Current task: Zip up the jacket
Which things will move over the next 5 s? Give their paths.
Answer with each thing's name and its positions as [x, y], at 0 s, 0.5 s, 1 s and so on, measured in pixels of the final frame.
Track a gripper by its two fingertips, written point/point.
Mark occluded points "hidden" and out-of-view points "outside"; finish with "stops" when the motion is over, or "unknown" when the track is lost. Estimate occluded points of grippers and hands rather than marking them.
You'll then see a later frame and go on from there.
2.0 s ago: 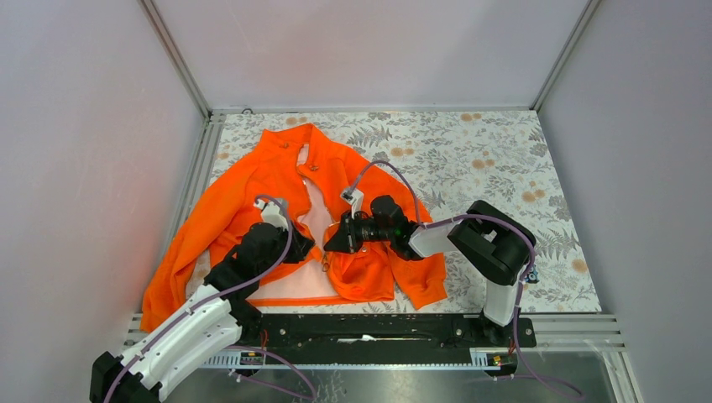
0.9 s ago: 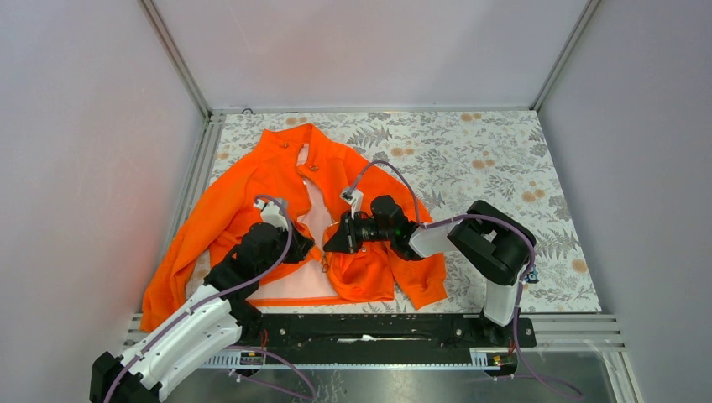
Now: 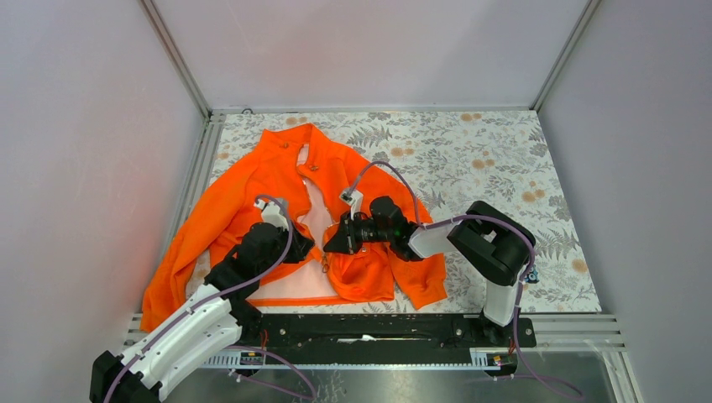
robot's left gripper: [312, 241]/[313, 241] [313, 242]/[313, 242] [313, 243]/[313, 243] [312, 242]/[312, 242] [312, 242]/[313, 242] [313, 243]/[313, 243] [313, 243]/[313, 243] [313, 244]/[313, 244] [304, 250]/[323, 242] [317, 256]/[327, 247] [316, 254]/[324, 247]

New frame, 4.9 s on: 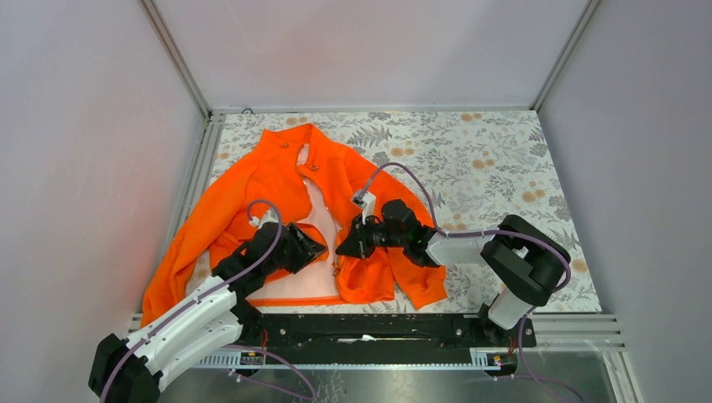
robot's left gripper: [316, 256]/[324, 247] [321, 250]/[322, 249] [319, 250]/[319, 250] [319, 249]/[319, 249] [322, 237]/[322, 237] stops
robot's right gripper: [337, 251]/[337, 251] [337, 251]/[337, 251] [331, 245]/[331, 245] [331, 244]/[331, 244] [335, 236]/[335, 236] [341, 229]/[341, 229] [339, 232]/[339, 232] stops

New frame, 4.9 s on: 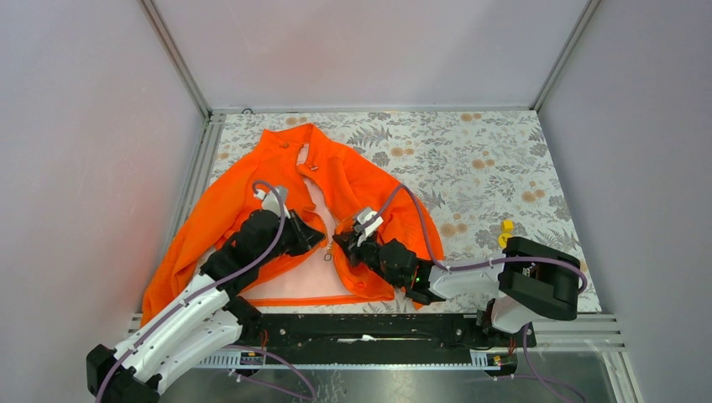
robot's left gripper: [323, 235]/[323, 235] [324, 238]/[324, 238] [327, 245]/[327, 245] [328, 247]/[328, 247] [328, 251]/[331, 249] [328, 252]/[331, 250] [328, 254]/[330, 253] [328, 256]/[330, 254] [328, 258]/[328, 258] [322, 264]/[323, 263] [330, 276]/[330, 276]
robot's right gripper: [334, 234]/[334, 234] [335, 235]/[335, 235] [335, 235]/[335, 235] [334, 231]/[334, 231] [335, 234]/[335, 234] [334, 234]/[334, 234] [333, 234]/[333, 234] [333, 234]/[333, 234] [332, 236]/[332, 236] [323, 241]/[323, 241] [338, 275]/[353, 255]

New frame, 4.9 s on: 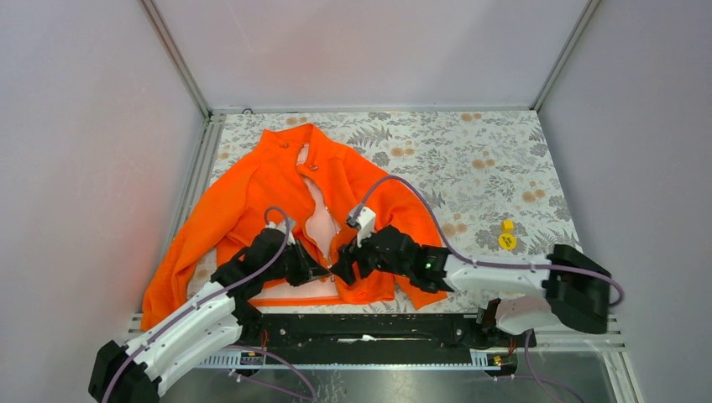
robot's left gripper: [328, 273]/[328, 273] [331, 284]/[331, 284] [328, 287]/[329, 287] [329, 287]/[329, 287] [329, 287]/[330, 287] [330, 286]/[330, 286] [330, 287]/[330, 287] [330, 287]/[330, 287] [330, 288]/[330, 288] [328, 290]/[329, 290] [325, 292]/[325, 292]
robot's right gripper: [331, 268]/[346, 252] [345, 311]/[348, 281] [326, 308]/[328, 288] [331, 305]/[335, 283] [330, 294]/[336, 276] [337, 291]/[340, 280] [337, 291]/[339, 282] [336, 291]/[338, 284] [333, 289]/[333, 287] [334, 285]/[334, 285] [325, 270]/[325, 270]

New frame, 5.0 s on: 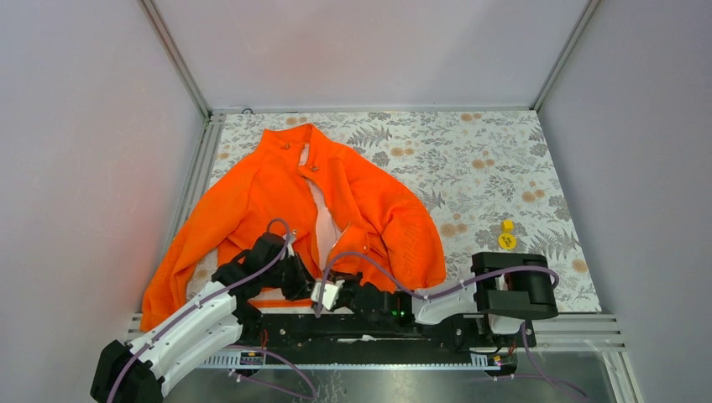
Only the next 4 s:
robot's left gripper: [324, 292]/[324, 292] [316, 288]/[316, 287] [300, 286]/[300, 286] [287, 285]/[287, 285] [288, 306]/[288, 306] [296, 289]/[297, 289] [282, 276]/[308, 256] [253, 197]/[281, 186] [229, 156]/[259, 149]
robot's right gripper: [325, 269]/[325, 269] [311, 226]/[311, 226] [304, 165]/[304, 165] [300, 119]/[300, 119] [311, 100]/[311, 100] [307, 100]/[329, 89] [343, 141]/[371, 132] [449, 149]/[482, 145] [495, 153]/[527, 152]

